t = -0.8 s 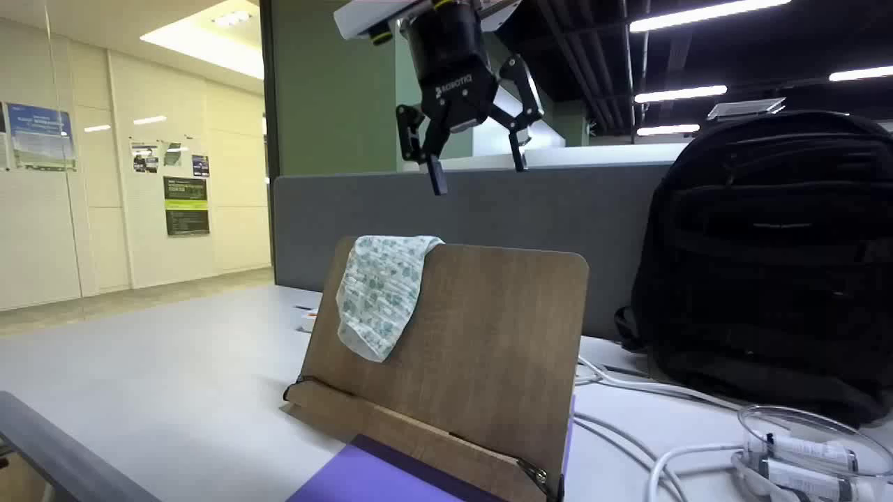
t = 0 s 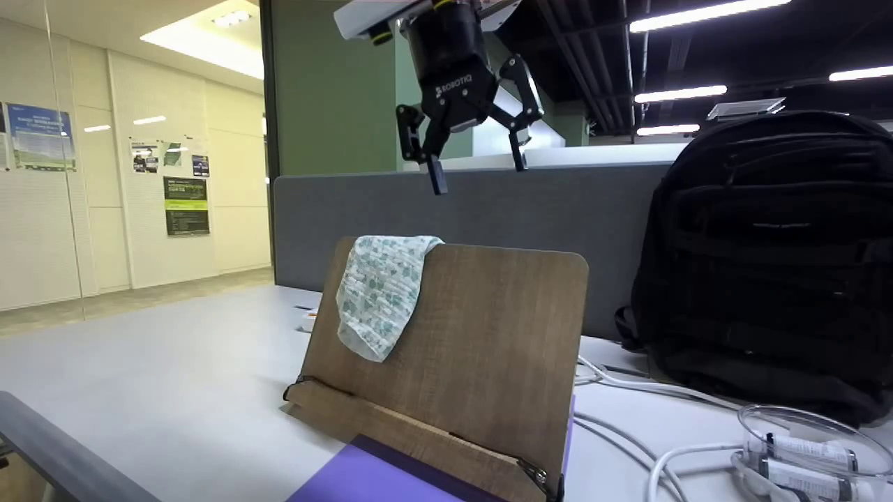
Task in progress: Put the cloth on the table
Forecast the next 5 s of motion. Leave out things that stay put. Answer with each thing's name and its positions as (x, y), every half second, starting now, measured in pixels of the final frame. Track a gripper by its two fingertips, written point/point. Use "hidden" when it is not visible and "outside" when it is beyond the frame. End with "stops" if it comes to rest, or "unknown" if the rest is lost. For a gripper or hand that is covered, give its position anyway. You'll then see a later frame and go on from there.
green patterned cloth: (381, 294) (381, 294) (381, 294) (381, 294) (380, 294) (359, 293) (316, 291) (276, 291) (272, 321) (268, 352) (268, 359)
gripper: (520, 170)/(446, 192) (485, 191)/(414, 208) (435, 233)/(372, 242) (428, 249)/(373, 255) (416, 259)/(392, 262) (404, 260)/(403, 261) (356, 257)/(354, 257) (283, 244)/(282, 244) (282, 279)/(280, 279) (258, 320)/(257, 320) (248, 322)/(233, 325)

